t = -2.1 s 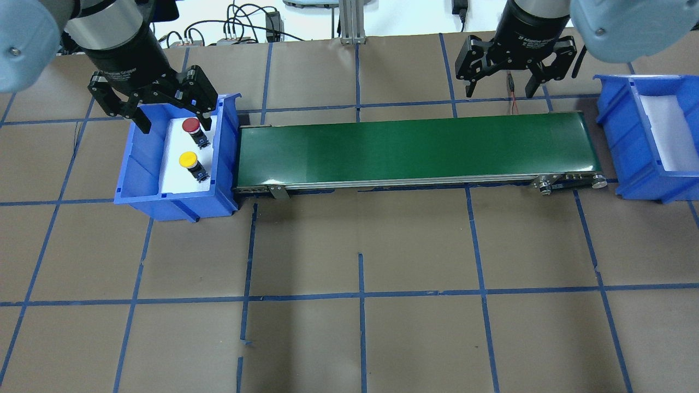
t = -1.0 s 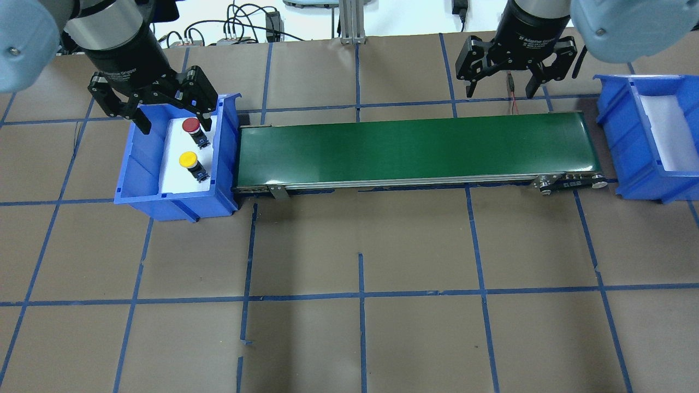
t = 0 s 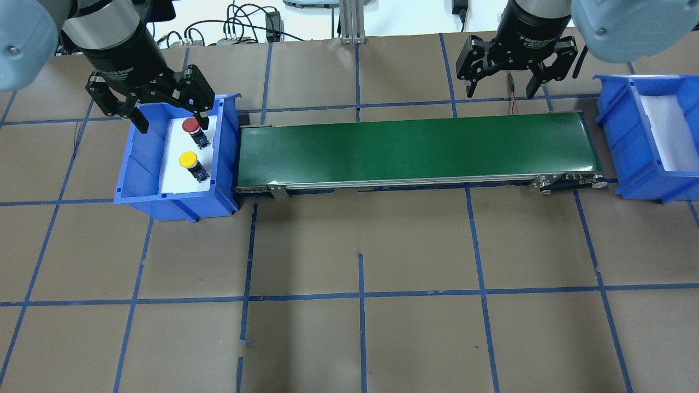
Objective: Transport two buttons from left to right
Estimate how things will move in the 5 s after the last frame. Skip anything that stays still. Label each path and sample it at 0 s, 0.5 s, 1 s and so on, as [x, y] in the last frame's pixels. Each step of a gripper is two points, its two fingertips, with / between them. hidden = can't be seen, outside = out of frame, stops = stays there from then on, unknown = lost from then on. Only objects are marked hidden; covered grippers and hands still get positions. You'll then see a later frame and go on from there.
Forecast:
robot's left gripper: [149, 129]/[204, 126] [148, 128]/[203, 125] [149, 129]/[204, 126] [148, 131]/[203, 128] [123, 128]/[176, 124] [90, 128]/[138, 123] [78, 133]/[123, 128] [95, 136]/[138, 128] [131, 141]/[173, 132] [145, 160]/[186, 147] [159, 167]/[197, 152]

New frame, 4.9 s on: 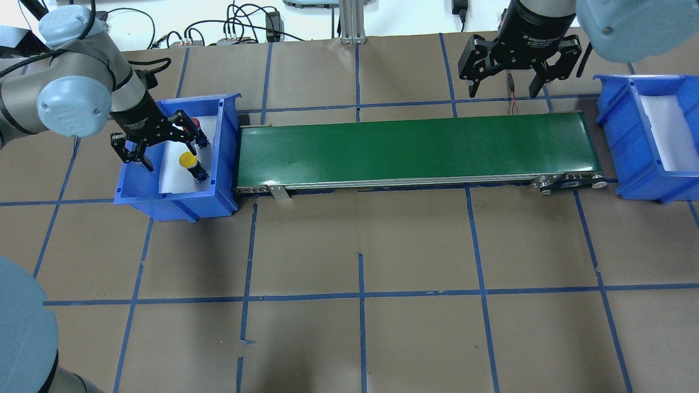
yellow push button: [193, 166] [193, 166] [192, 163] [190, 159] [170, 143] [162, 124] [201, 127] [240, 130] [268, 134] [274, 138] [280, 139]
robot's left gripper: [157, 167]/[196, 152] [168, 166]/[203, 150] [180, 163]/[200, 154] [179, 156]/[195, 149] [158, 139]/[176, 132] [160, 116]/[180, 111] [225, 118]/[243, 118] [255, 120]/[271, 125] [263, 126]/[278, 130] [266, 131]/[283, 135] [247, 113]/[287, 119]

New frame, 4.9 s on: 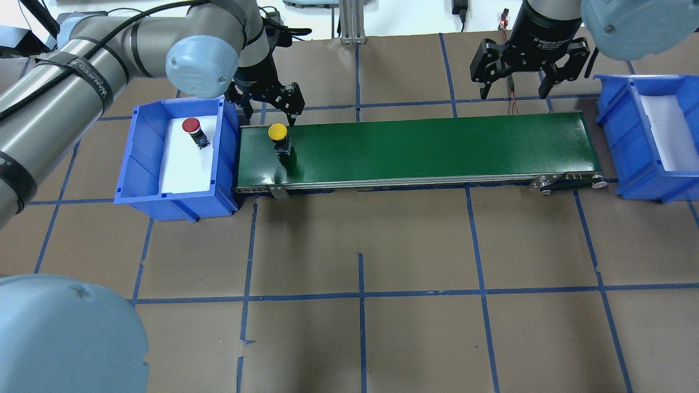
yellow push button: [280, 139] [287, 139] [292, 139] [298, 139] [303, 139] [310, 138] [317, 138] [324, 137] [331, 137] [337, 136] [343, 136]
red push button: [196, 132] [196, 132] [196, 132] [196, 132] [195, 132] [193, 131] [192, 130] [187, 126] [177, 118] [200, 116] [240, 123]
robot's left gripper: [250, 115]/[289, 122] [182, 94]/[224, 95] [147, 103]/[188, 96] [159, 121]/[197, 107] [172, 131]/[206, 116] [179, 136]/[206, 123] [183, 133]/[200, 126] [180, 128]/[193, 122] [169, 120]/[183, 114] [189, 115]/[204, 110] [237, 124]/[253, 122]
robot's right gripper: [485, 96]/[538, 96] [488, 100]/[540, 96] [506, 106]/[555, 92] [530, 106]/[575, 86] [580, 115]/[605, 85] [582, 128]/[588, 92] [571, 139]/[572, 104] [564, 141]/[562, 106] stops

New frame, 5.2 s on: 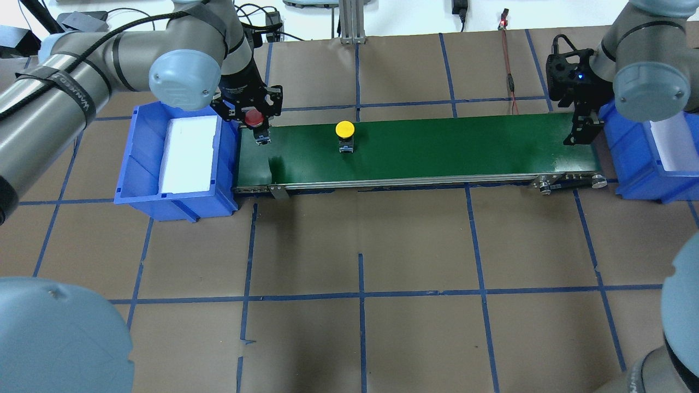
yellow push button: [345, 136] [351, 136] [357, 135] [363, 135] [370, 135] [377, 135] [383, 135] [388, 135] [394, 134] [401, 134] [409, 134]
red push button: [258, 127] [265, 132] [267, 136] [270, 138] [276, 139] [282, 138] [288, 138] [293, 138] [299, 138] [306, 138] [314, 138]
robot's left gripper: [251, 127]/[266, 125] [260, 136]/[275, 135] [262, 136]/[276, 136] [255, 126]/[281, 127] [239, 109]/[281, 110] [209, 106]/[256, 107] [152, 109]/[206, 108] [152, 110]/[206, 108] [157, 120]/[210, 118] [135, 125]/[191, 124] [136, 128]/[192, 126]
robot's right gripper: [567, 143]/[563, 108] [566, 142]/[561, 108] [566, 143]/[561, 109] [564, 143]/[559, 108] [560, 142]/[554, 107] [559, 142]/[554, 107] [559, 142]/[554, 107] [559, 142]/[553, 108] [559, 142]/[553, 108] [556, 142]/[550, 108] [551, 142]/[544, 107]

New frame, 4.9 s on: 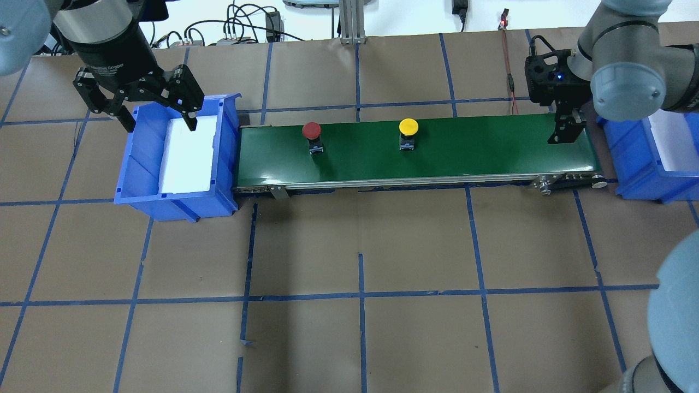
yellow push button: [408, 134] [412, 133] [419, 133] [427, 133] [433, 133] [439, 132] [445, 132] [453, 132] [458, 132] [464, 131] [470, 131]
red push button: [313, 138] [317, 138] [324, 137] [332, 136] [338, 136] [343, 136] [349, 136] [357, 135] [362, 135] [368, 135] [374, 135]

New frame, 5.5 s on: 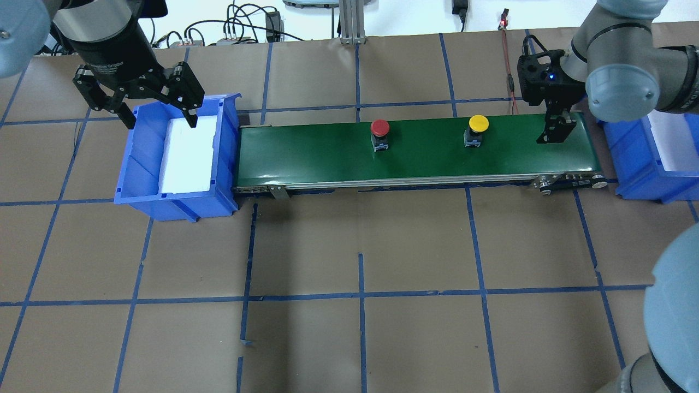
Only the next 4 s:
yellow push button: [476, 131] [482, 131] [489, 130] [494, 130] [500, 129] [505, 129] [510, 129] [515, 129] [522, 128]
red push button: [380, 135] [386, 134] [392, 134] [398, 134] [403, 133] [409, 133] [414, 133] [419, 133] [425, 133]

